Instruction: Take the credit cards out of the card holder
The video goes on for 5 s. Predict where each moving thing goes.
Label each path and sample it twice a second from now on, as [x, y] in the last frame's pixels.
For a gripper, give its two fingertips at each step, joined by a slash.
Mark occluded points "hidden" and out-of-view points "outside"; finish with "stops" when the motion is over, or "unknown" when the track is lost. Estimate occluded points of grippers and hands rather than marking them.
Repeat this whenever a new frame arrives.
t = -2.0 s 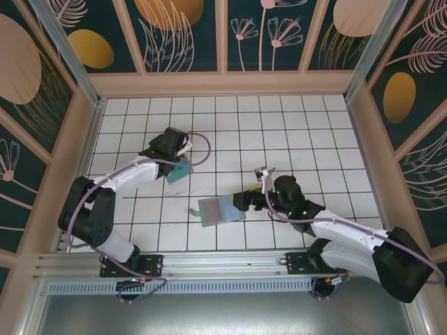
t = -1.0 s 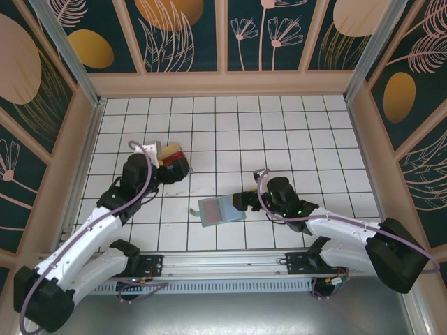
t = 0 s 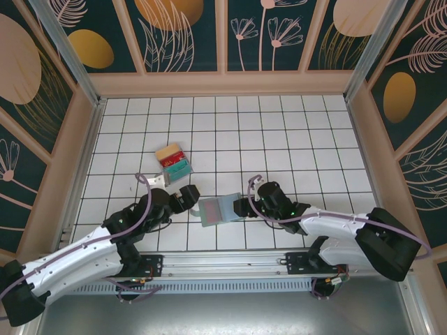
robot's left gripper: [180, 196]/[197, 188] [200, 204]/[210, 200] [206, 208]/[214, 204] [205, 212]/[213, 208] [206, 212]/[214, 209] [212, 213]/[220, 209] [220, 208]/[229, 205] [207, 211]/[216, 207] stops

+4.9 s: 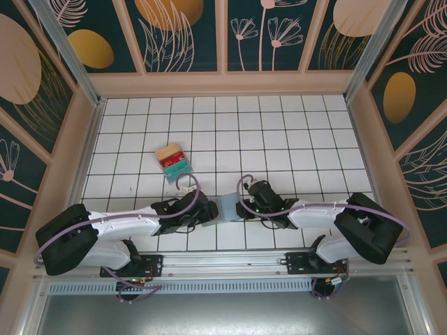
robot's left gripper: [206, 213]/[217, 209] [204, 211]/[215, 208] [205, 212]/[216, 209] [205, 213]/[215, 209] [207, 212]/[219, 208] [209, 212]/[221, 208] [211, 210]/[224, 207] [211, 210]/[228, 206] [205, 209]/[222, 205] [206, 212]/[223, 208] [211, 211]/[227, 207]

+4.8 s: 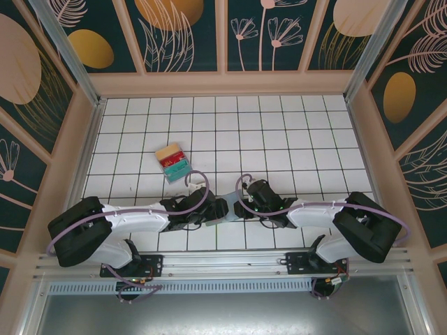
robot's left gripper: [210, 211]/[227, 207] [213, 211]/[229, 207] [218, 209]/[234, 205] [231, 203]/[246, 199] [224, 201]/[238, 197] [210, 205]/[210, 205] [209, 211]/[209, 211] [210, 212]/[211, 212] [213, 211]/[214, 211] stops
robot's right gripper: [234, 207]/[240, 205] [234, 207]/[240, 205] [234, 207]/[240, 205] [241, 203]/[247, 202] [242, 199]/[249, 198] [230, 203]/[236, 201] [222, 209]/[227, 207] [222, 209]/[227, 208] [222, 209]/[227, 208] [236, 194]/[243, 194] [239, 199]/[245, 199]

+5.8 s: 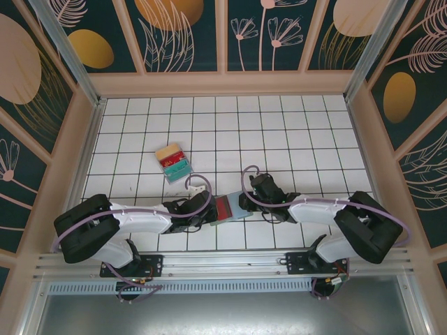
robot's right gripper: [239, 199]/[245, 199] [232, 200]/[236, 199] [228, 206]/[231, 205] [228, 207]/[230, 207] [229, 207]/[229, 207] [235, 205]/[235, 205] [231, 208]/[231, 208] [228, 209]/[228, 209] [229, 208]/[229, 208] [232, 207]/[232, 206] [232, 206]/[235, 206]

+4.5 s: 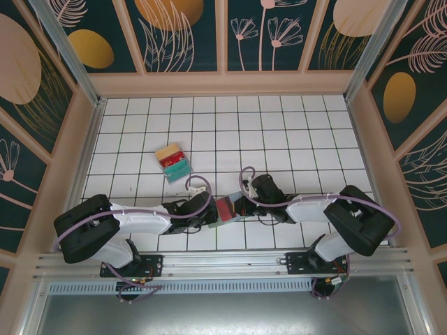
red credit card with black stripe: [226, 208] [228, 207] [230, 207] [234, 202] [239, 196] [233, 191] [227, 190] [223, 195] [223, 193] [202, 184] hidden
robot's left gripper: [217, 212]/[217, 212] [217, 212]/[217, 212] [217, 212]/[217, 212] [217, 212]/[217, 212] [209, 209]/[220, 207] [199, 198]/[214, 194] [211, 194]/[216, 193] [219, 193]/[219, 193] [219, 191]/[219, 191] [201, 181]/[201, 181] [185, 158]/[185, 158]
robot's right gripper: [232, 207]/[232, 207] [232, 206]/[235, 206] [233, 205]/[233, 205] [242, 201]/[242, 201] [244, 195]/[244, 195] [239, 190]/[239, 190] [234, 190]/[234, 190] [230, 195]/[230, 195] [229, 194]/[235, 191] [235, 193]/[248, 186] [239, 194]/[252, 186]

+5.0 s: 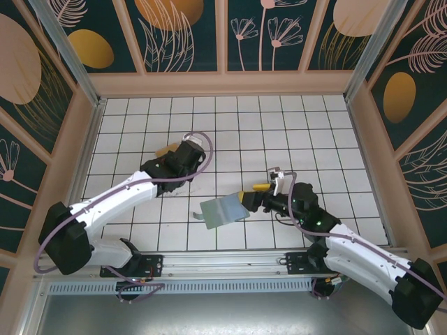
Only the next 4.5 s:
robot's left gripper: [184, 158]/[185, 158] [179, 152]/[180, 152] [177, 158]/[177, 158] [176, 158]/[176, 159] [170, 150]/[174, 155] [166, 140]/[176, 147] [148, 157]/[174, 158] [119, 165]/[145, 156] [108, 168]/[131, 157] [113, 158]/[137, 149]
robot's right gripper: [239, 194]/[252, 186] [240, 194]/[253, 186] [239, 195]/[253, 188] [239, 195]/[253, 188] [239, 196]/[252, 189] [239, 195]/[253, 188] [252, 179]/[272, 177] [285, 159]/[312, 163] [313, 152]/[337, 161] [314, 146]/[337, 155]

